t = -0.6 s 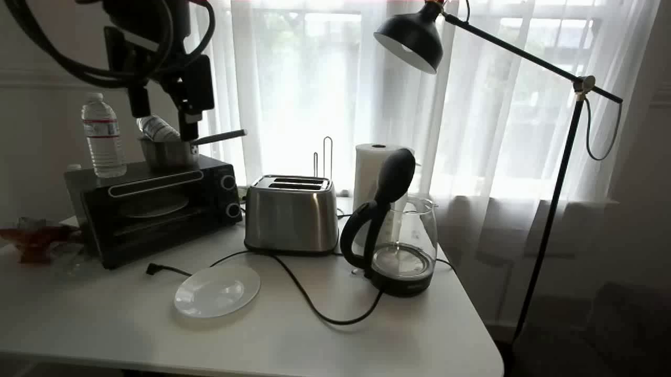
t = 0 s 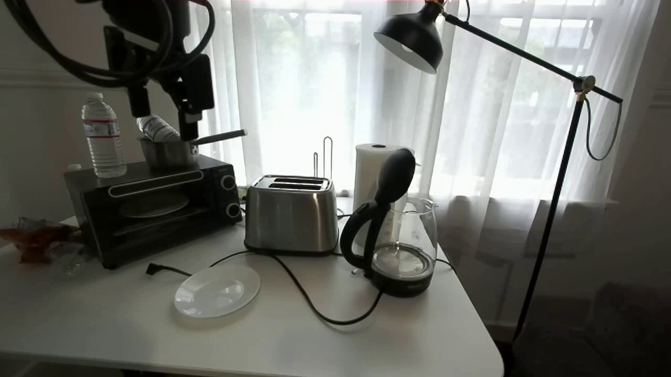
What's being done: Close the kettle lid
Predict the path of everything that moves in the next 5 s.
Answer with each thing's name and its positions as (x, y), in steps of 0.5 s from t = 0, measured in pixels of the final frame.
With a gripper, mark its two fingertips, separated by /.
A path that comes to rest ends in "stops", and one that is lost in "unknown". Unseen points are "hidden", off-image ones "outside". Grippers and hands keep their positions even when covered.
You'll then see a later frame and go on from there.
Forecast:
black kettle lid: (395, 176) (395, 176) (395, 176) (395, 176) (395, 176) (395, 176) (395, 176) (396, 176) (399, 178) (404, 187) (409, 198)
gripper: (190, 139)/(146, 118) (198, 141)/(157, 121) (273, 165)/(243, 150) (344, 160)/(312, 151) (369, 159)/(342, 152) (386, 164)/(363, 156) (387, 164)/(366, 157) (402, 168)/(384, 161) (402, 173)/(385, 164) (417, 182)/(397, 171) (423, 194)/(402, 183)

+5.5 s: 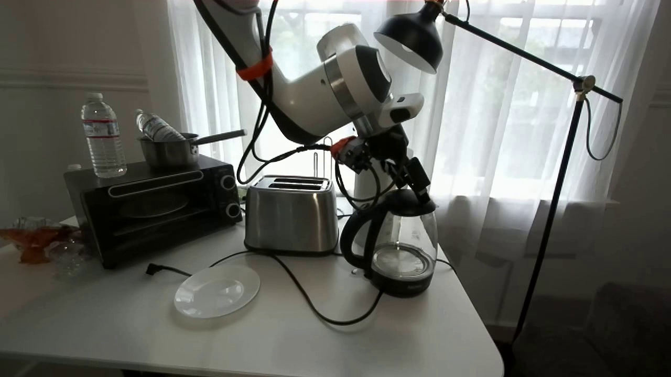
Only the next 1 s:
gripper: (424, 202)/(404, 190) (427, 189)/(407, 178) (390, 168)/(372, 160)

